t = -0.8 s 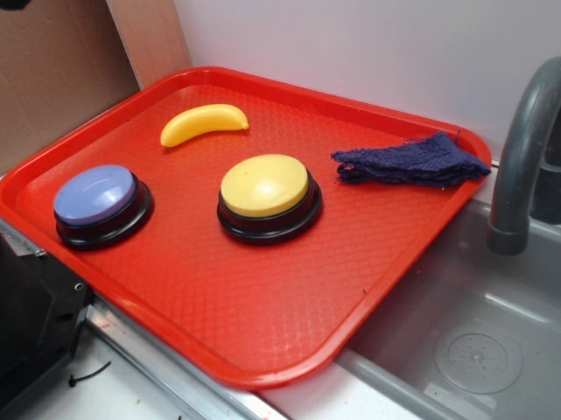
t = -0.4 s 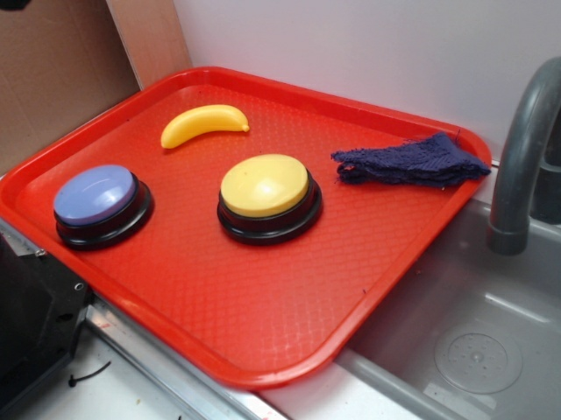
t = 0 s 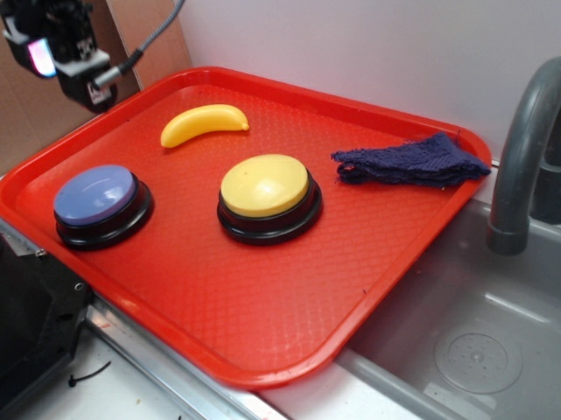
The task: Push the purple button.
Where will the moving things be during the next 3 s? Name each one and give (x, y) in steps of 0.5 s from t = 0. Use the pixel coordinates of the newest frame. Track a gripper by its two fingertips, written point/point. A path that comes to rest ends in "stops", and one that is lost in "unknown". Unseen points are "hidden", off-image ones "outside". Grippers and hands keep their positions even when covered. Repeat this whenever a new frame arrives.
robot's right gripper: (51, 70)/(99, 95) (75, 135)/(112, 159) (94, 167)/(130, 190) (110, 170)/(147, 197) (91, 158)/(125, 186) (67, 127)/(105, 154) (50, 103)/(91, 126)

